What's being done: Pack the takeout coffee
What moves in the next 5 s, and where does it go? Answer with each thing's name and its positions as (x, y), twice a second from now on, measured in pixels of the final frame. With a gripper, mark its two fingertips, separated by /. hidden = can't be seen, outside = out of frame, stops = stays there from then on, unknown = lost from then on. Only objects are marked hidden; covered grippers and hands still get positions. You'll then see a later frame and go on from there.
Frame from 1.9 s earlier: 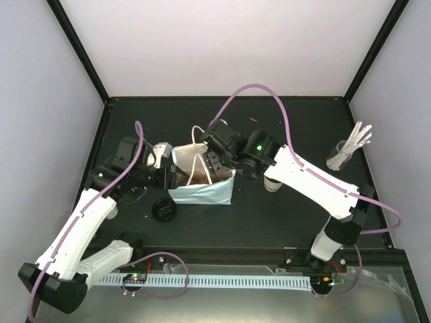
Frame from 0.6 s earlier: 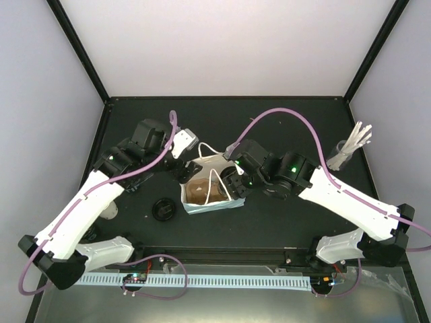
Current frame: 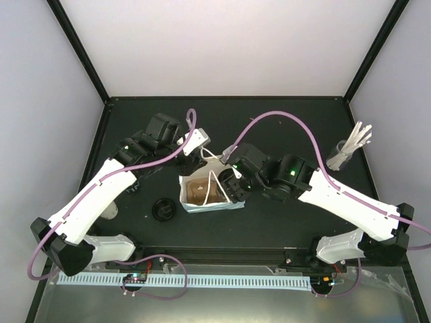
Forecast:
light blue paper bag: (211, 184) (207, 190) (215, 200) (219, 207) (224, 212) (225, 214) (225, 215) (224, 217) (224, 220) stops
coffee cup with black lid: (227, 183) hidden hidden hidden (223, 215) (220, 215) (220, 216) (220, 218) hidden hidden hidden
brown cardboard cup carrier: (209, 190) (209, 193) (209, 192) (215, 196) (220, 200) (221, 201) (221, 202) (220, 204) hidden hidden hidden
left gripper: (206, 161)/(203, 164) (198, 163)/(195, 167) (195, 180)/(193, 183) (200, 190)/(197, 194) (203, 191)/(201, 195) (205, 193)/(202, 196) (204, 195)/(202, 199) (202, 201)/(199, 205) (205, 206)/(203, 209) (199, 190)/(197, 195) (187, 168)/(185, 175)
right gripper: (224, 190)/(234, 176) (216, 200)/(228, 188) (221, 207)/(235, 198) (223, 216)/(238, 208) (216, 219)/(234, 210) (212, 221)/(230, 209) (211, 220)/(229, 211) (211, 221)/(230, 214) stops

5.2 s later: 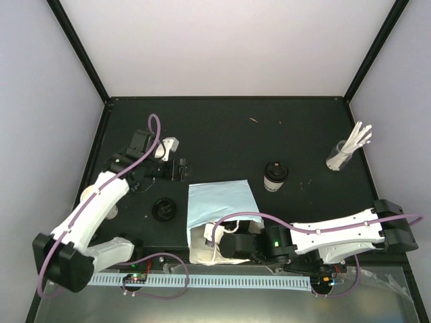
light blue paper bag: (224, 221) (221, 218) (221, 218) (220, 217) (216, 218) (214, 221) (213, 221) (212, 221) (211, 220) stops
left gripper: (189, 168)/(189, 176) (197, 166)/(197, 174) (200, 168)/(199, 177) (203, 171)/(202, 179) (208, 178)/(206, 181) stops
right gripper: (211, 218)/(230, 214) (206, 212)/(226, 208) (203, 209)/(222, 205) (199, 206)/(219, 202) (195, 203)/(215, 200) (193, 201)/(212, 199) (191, 201)/(211, 199) (191, 201)/(210, 200) stops

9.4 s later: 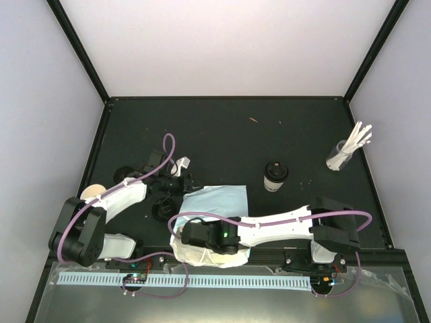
light blue paper bag: (212, 225) (214, 223) (215, 220) (215, 217) (215, 210) (216, 199) (219, 190) (218, 190) (217, 189) (217, 186) (216, 183)
left gripper: (204, 186)/(202, 189) (202, 184)/(201, 187) (200, 182)/(199, 186) (192, 186)/(191, 192) (183, 190)/(182, 196) (182, 187)/(180, 192) (184, 183)/(183, 188) (184, 179)/(183, 185) (184, 176)/(183, 182) (185, 174)/(184, 179) (186, 172)/(185, 176)
right gripper: (191, 205)/(210, 205) (192, 204)/(211, 203) (193, 203)/(212, 202) (194, 201)/(213, 200) (194, 198)/(214, 197) (195, 193)/(215, 193) (197, 188)/(216, 190) (197, 189)/(216, 190) (196, 188)/(216, 189) (196, 186)/(216, 188) (196, 184)/(216, 186)

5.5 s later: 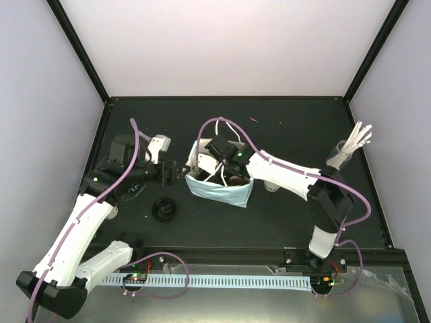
left gripper: (190, 168)/(189, 172) (195, 162)/(193, 166) (195, 161)/(194, 165) (196, 161)/(194, 165) (198, 161)/(196, 165) (195, 159)/(194, 163) (190, 157)/(188, 162) (186, 156)/(184, 163) (185, 156)/(182, 164) stops

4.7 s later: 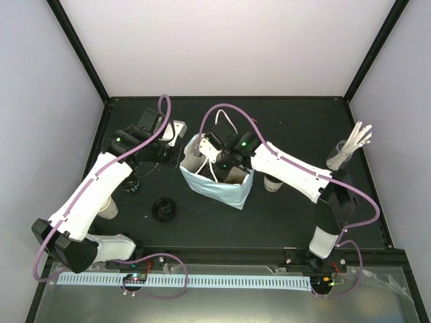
left gripper: (184, 157)/(181, 165) (183, 157)/(180, 165) (182, 157)/(180, 166) (182, 157)/(179, 167) (181, 158)/(178, 167) (179, 158)/(177, 168) (178, 159)/(175, 169) (180, 161)/(176, 171) stops
right gripper: (200, 172)/(224, 178) (206, 170)/(227, 177) (207, 172)/(227, 179) (204, 176)/(224, 183) (213, 179)/(228, 182) (237, 184)/(242, 175) (261, 190)/(256, 169) (263, 185)/(261, 163) (264, 180)/(265, 158) (264, 177)/(264, 156) (263, 176)/(263, 157)

